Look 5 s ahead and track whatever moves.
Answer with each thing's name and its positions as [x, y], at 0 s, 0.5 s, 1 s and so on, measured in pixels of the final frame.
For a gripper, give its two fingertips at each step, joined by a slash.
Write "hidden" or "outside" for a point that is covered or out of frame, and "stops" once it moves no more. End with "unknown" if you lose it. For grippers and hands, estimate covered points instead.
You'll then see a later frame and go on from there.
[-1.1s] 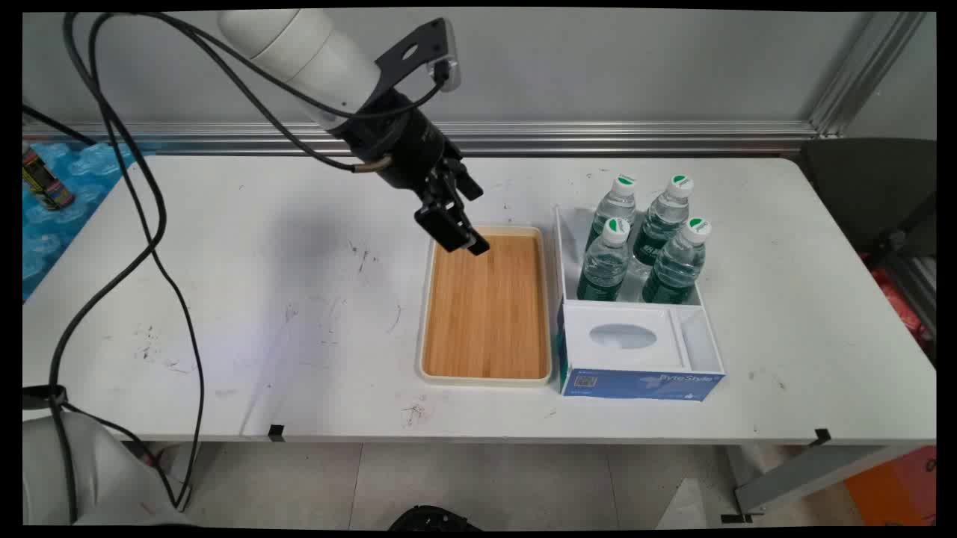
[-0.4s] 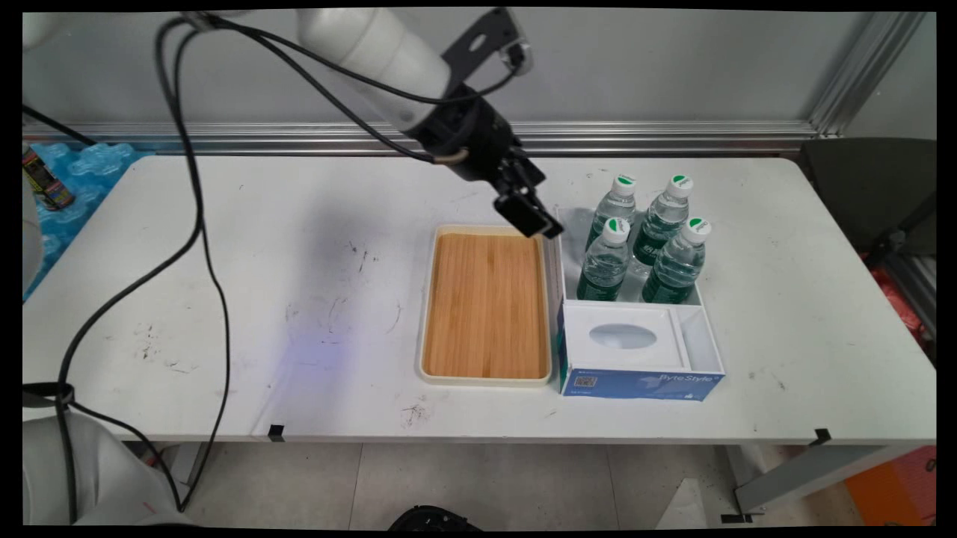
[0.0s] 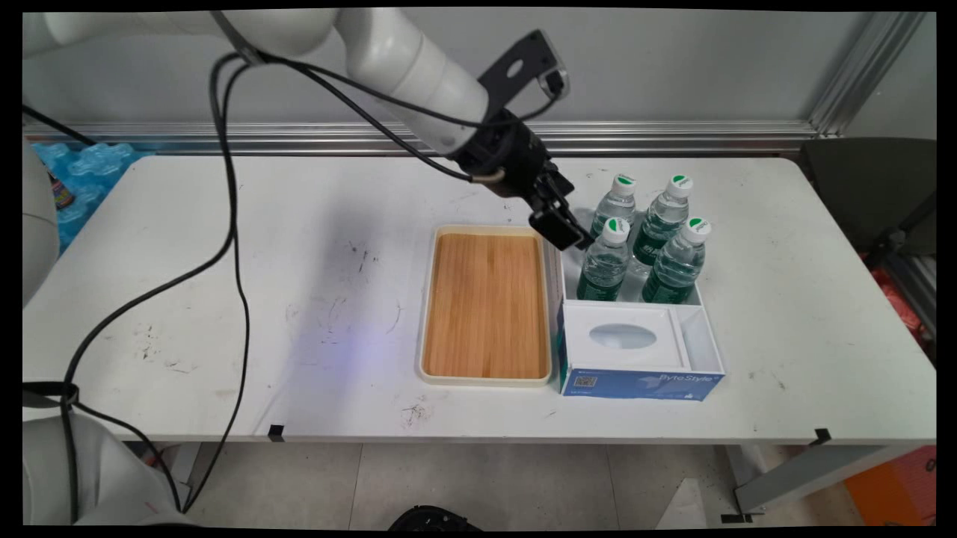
water bottle with green label: [603, 269] [603, 269] [603, 269] [603, 268] [604, 268] [606, 252] [608, 225] [596, 203] [543, 206] [509, 231] [508, 252]
black robot gripper: [588, 244]/[568, 190] [605, 259]/[589, 207] [618, 266]/[603, 220] [618, 266]/[606, 227] [619, 266]/[609, 235] [621, 248]/[612, 220] [623, 217]/[615, 190] [609, 192]/[601, 164] [553, 202]/[547, 171] [516, 229]/[512, 198] [514, 251]/[510, 221]

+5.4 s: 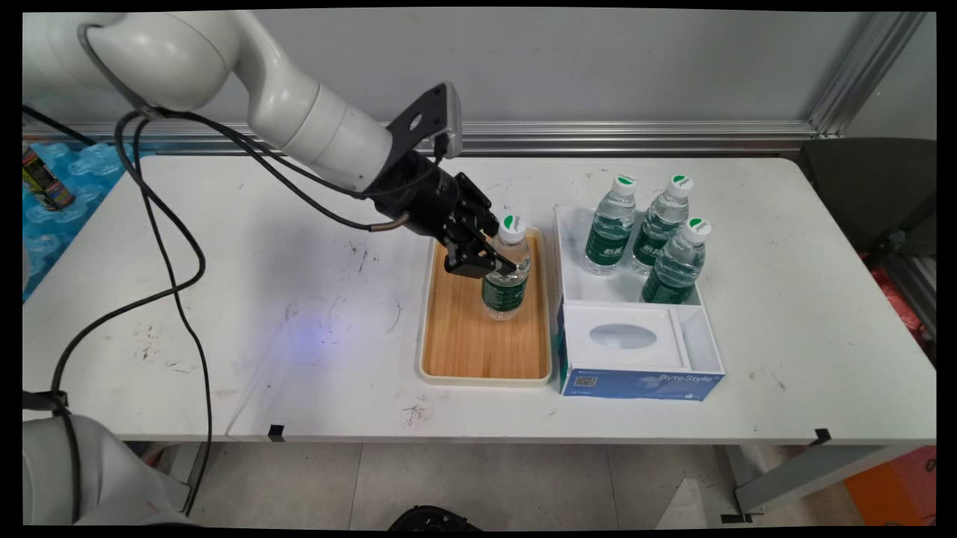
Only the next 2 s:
water bottle with green label: [507, 269] [517, 271] [526, 273] [532, 277] [534, 279]
black robot gripper: [511, 269]/[508, 239] [521, 273]/[517, 242] [531, 276]/[525, 245] [537, 278]/[531, 247] [540, 281]/[534, 250]

